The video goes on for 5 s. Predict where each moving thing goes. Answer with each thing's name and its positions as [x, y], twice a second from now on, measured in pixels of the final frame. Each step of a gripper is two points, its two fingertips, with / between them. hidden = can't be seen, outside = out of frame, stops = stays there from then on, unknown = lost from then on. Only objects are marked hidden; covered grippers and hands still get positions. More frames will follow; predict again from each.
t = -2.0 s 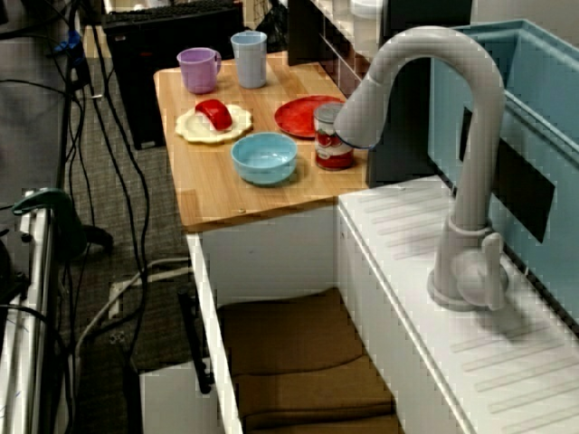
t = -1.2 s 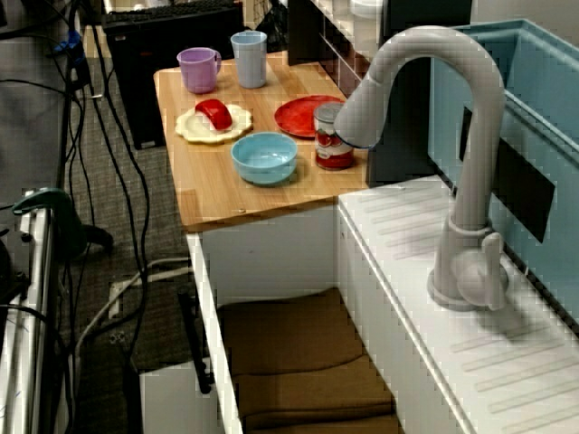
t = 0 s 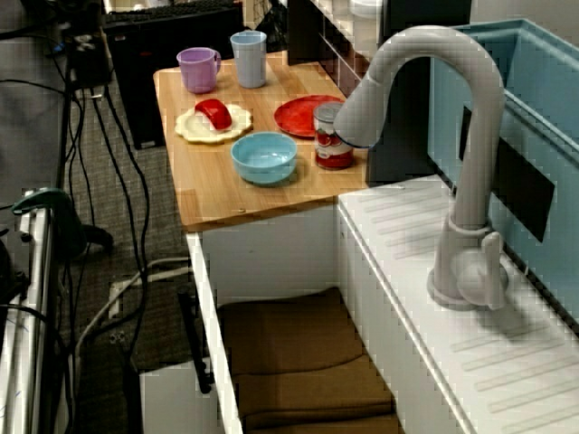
black robot gripper: [90, 85]/[102, 61] [188, 86]/[196, 61] [262, 89]/[269, 61] [257, 117]/[269, 89] [235, 135]/[247, 105] [234, 138]/[242, 108] [243, 153]/[246, 120] [250, 151]/[254, 119] [252, 149]/[255, 118] [256, 154]/[258, 122] [263, 170]/[265, 136]

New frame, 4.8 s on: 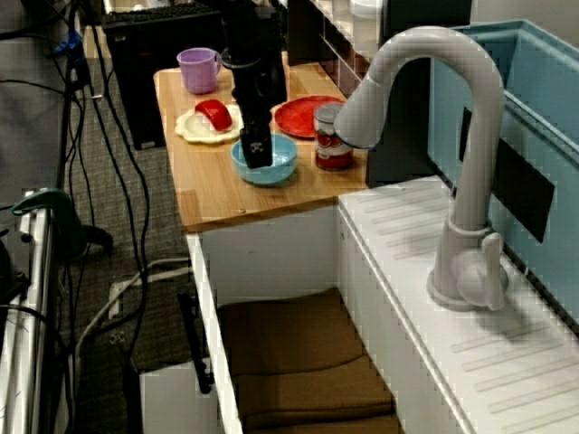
light blue bowl: [264, 158] [264, 158] [264, 158] [258, 156] [252, 147] [258, 120] [268, 93] [272, 82] [272, 73] [267, 71] [262, 77]
black robot gripper: [260, 166]/[262, 133] [269, 175]/[270, 141] [267, 183]/[268, 151] [262, 184]/[263, 163] [259, 175]/[260, 164] [265, 146]/[266, 136] [275, 118]/[275, 108] [279, 105]/[278, 96] [278, 95]/[277, 86] [273, 92]/[272, 84] [268, 98]/[268, 90]

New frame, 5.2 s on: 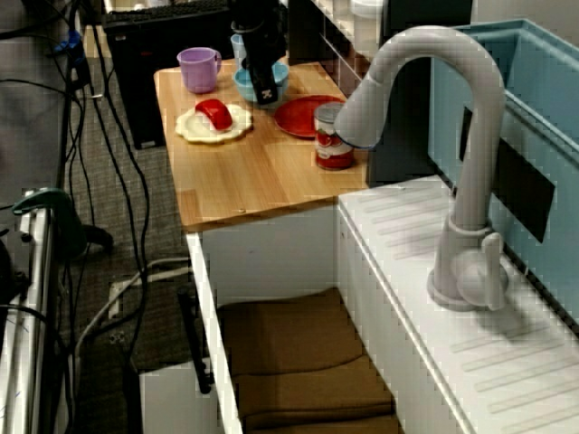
black robot gripper: [268, 103]/[268, 94] [271, 103]/[269, 90] [274, 103]/[270, 87] [273, 102]/[270, 83] [258, 94]/[262, 75] [243, 94]/[257, 75] [229, 100]/[256, 84] [215, 102]/[248, 88] [200, 101]/[235, 87] [185, 99]/[222, 85] [179, 99]/[215, 84]

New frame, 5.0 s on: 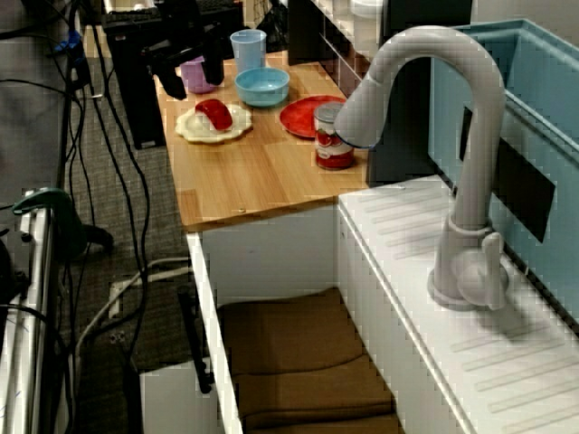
red and white toy sushi: [214, 115] [214, 115] [214, 115] [214, 115] [214, 115] [212, 115] [221, 110] [238, 106] [256, 102] [279, 100] [292, 95]
black robot gripper: [179, 99]/[215, 84] [190, 103]/[224, 87] [200, 108]/[233, 90] [197, 113]/[231, 96] [196, 118]/[230, 102] [196, 129]/[226, 109] [206, 120]/[230, 105] [223, 116]/[246, 101] [241, 113]/[261, 97] [264, 111]/[282, 94] [277, 105]/[293, 88]

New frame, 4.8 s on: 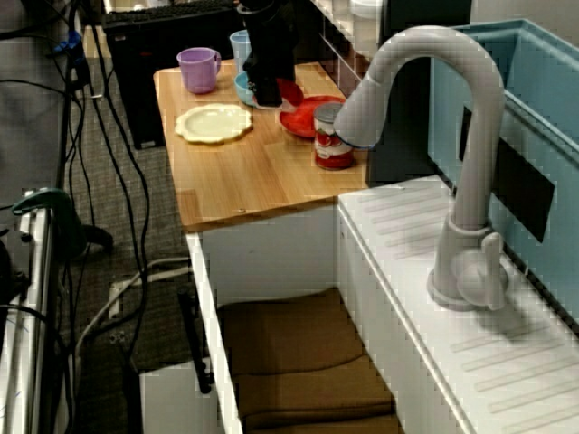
red and white toy sushi: [287, 95] [299, 94] [301, 110] [301, 121] stops
black robot gripper: [271, 106]/[289, 89] [284, 105]/[300, 87] [289, 103]/[302, 83] [285, 99]/[298, 78] [272, 96]/[284, 75] [258, 93]/[269, 72] [244, 89]/[253, 69] [254, 88]/[246, 69] [269, 102]/[244, 87] [277, 105]/[252, 91] [280, 109]/[254, 96]

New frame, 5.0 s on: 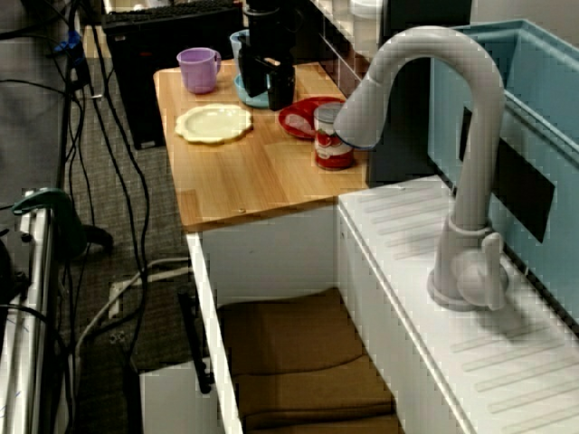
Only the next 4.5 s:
black robot gripper: [280, 109]/[254, 96] [267, 101]/[249, 86] [258, 94]/[248, 77] [255, 91]/[253, 72] [253, 97]/[253, 77] [251, 103]/[253, 82] [253, 101]/[254, 82] [253, 101]/[254, 86] [253, 102]/[254, 91] [252, 101]/[253, 92]

